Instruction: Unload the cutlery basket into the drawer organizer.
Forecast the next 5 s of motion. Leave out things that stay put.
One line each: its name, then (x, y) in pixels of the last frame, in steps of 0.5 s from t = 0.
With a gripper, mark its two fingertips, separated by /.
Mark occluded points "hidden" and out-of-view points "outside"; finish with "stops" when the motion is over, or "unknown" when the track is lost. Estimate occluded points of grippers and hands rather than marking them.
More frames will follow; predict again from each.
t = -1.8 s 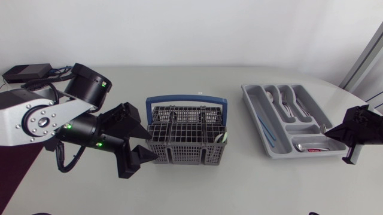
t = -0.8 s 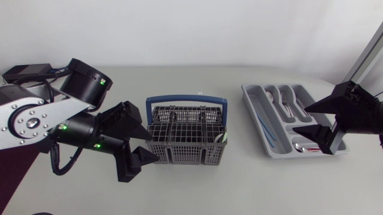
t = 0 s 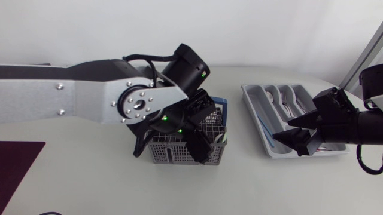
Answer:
robot's left gripper: (190, 128)/(207, 153) (200, 126)/(218, 152) (205, 124)/(221, 150) (210, 131)/(220, 147) (214, 137)/(217, 142) (215, 138)/(217, 141) (216, 137)/(217, 140) (215, 128)/(217, 131) (213, 122)/(215, 125) (212, 122)/(214, 125) (208, 120)/(211, 123)
robot's right gripper: (271, 138)/(287, 125) (270, 140)/(287, 128) (272, 141)/(288, 130) (273, 144)/(290, 133) (274, 146)/(291, 134) (274, 146)/(291, 134) (276, 147)/(293, 135) (276, 147)/(293, 135) (274, 147)/(292, 131) (271, 150)/(288, 133) (261, 160)/(277, 140)

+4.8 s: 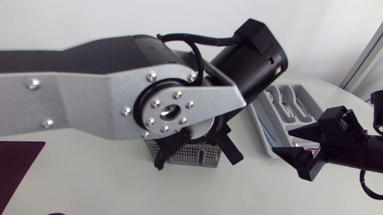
gray cutlery basket with blue handle: (185, 132) (181, 128) (177, 125) (175, 122) stops
white plastic spoon: hidden hidden hidden hidden (215, 113) (220, 105) (235, 106) (238, 106) (239, 108) (249, 113) (271, 125)
robot's left gripper: (211, 122)/(213, 125) (203, 115)/(206, 118) (202, 114)/(205, 118) (202, 104)/(205, 108) (210, 92)/(214, 95) (208, 95)/(212, 96) (223, 98)/(227, 99) (226, 97)/(230, 98) (227, 99)/(231, 100) (228, 99)/(233, 101) (197, 78)/(224, 83)
robot's right gripper: (270, 151)/(287, 134) (251, 166)/(265, 142) (233, 164)/(245, 138) (226, 162)/(238, 137) (232, 160)/(245, 135) (245, 145)/(263, 119) (232, 127)/(249, 107) (228, 113)/(239, 102) (231, 108)/(236, 103) (233, 107)/(234, 105) (248, 116)/(249, 115)

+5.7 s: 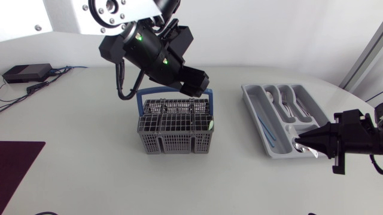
white plastic spoon: (302, 141) (317, 139) (319, 140) (317, 143) (316, 144) stops
robot's left gripper: (180, 92)/(206, 103) (184, 99)/(209, 111) (185, 104)/(210, 118) (186, 106)/(210, 121) (187, 112)/(212, 129) (193, 122)/(217, 141) (200, 120)/(221, 134) (203, 124)/(218, 135) (203, 125)/(218, 134) (205, 128)/(216, 136) (210, 131)/(214, 134)
robot's right gripper: (293, 141)/(294, 140) (305, 139)/(305, 138) (310, 142)/(310, 141) (309, 146)/(308, 142) (317, 140)/(315, 114) (309, 143)/(309, 114) (298, 152)/(298, 121) (292, 137)/(296, 110) (275, 130)/(286, 108) (267, 131)/(281, 111) (263, 133)/(278, 112)

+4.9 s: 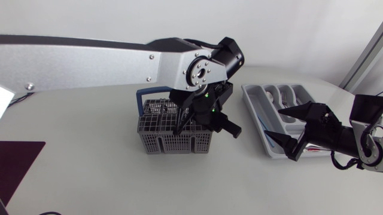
light green plastic spoon: hidden (209, 126) (209, 114) (209, 113) (208, 114) (206, 116) (205, 118) (204, 152) (210, 158) stops
robot's left gripper: (210, 131)/(214, 134) (213, 124)/(215, 126) (214, 109)/(217, 111) (215, 107)/(218, 108) (207, 120)/(209, 122) (206, 129)/(206, 132) (200, 124)/(200, 128) (199, 162)/(198, 167) (203, 167)/(201, 171) (204, 167)/(203, 171) (205, 161)/(204, 164)
robot's right gripper: (263, 132)/(278, 112) (260, 133)/(275, 110) (253, 144)/(267, 119) (245, 148)/(258, 121) (228, 149)/(237, 120) (222, 151)/(229, 122) (225, 160)/(230, 127) (228, 174)/(230, 136) (223, 185)/(221, 148) (216, 174)/(215, 155) (212, 164)/(211, 155)

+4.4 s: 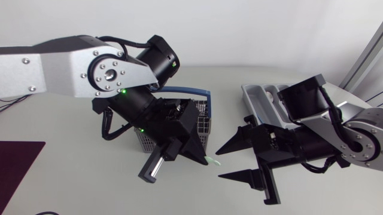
light green plastic spoon: (212, 161) (212, 160) (213, 160) (231, 155) (260, 145) (289, 138) (314, 138) (319, 141) (315, 146) stops
robot's left gripper: (204, 168)/(203, 172) (206, 162)/(205, 165) (205, 162)/(203, 166) (212, 137)/(203, 166) (198, 113)/(201, 143) (173, 110)/(184, 136) (157, 110)/(171, 133) (152, 109)/(167, 130) (148, 109)/(163, 131) (135, 107)/(152, 129) (114, 109)/(134, 130)
robot's right gripper: (218, 179)/(216, 155) (213, 166)/(212, 154) (210, 160)/(210, 159) (210, 160)/(210, 160) (240, 150)/(240, 150) (291, 139)/(291, 139) (312, 138)/(312, 138) (315, 142)/(315, 142) (311, 150)/(314, 139) (305, 142)/(314, 118) (276, 131)/(291, 107)

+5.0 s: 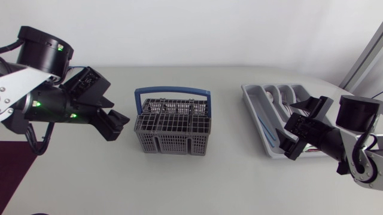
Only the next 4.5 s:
robot's left gripper: (114, 109)/(134, 130) (110, 121)/(130, 140) (109, 120)/(130, 138) (110, 119)/(131, 137) (112, 120)/(132, 137) (118, 124)/(136, 139) (116, 122)/(135, 137) (103, 111)/(125, 126) (82, 110)/(109, 125) (62, 118)/(94, 133)
robot's right gripper: (276, 131)/(291, 107) (230, 143)/(246, 118) (203, 138)/(217, 113) (204, 134)/(218, 111) (218, 131)/(234, 108) (209, 133)/(223, 111) (213, 131)/(228, 109) (242, 108)/(267, 86) (287, 97)/(324, 80) (303, 110)/(344, 97)

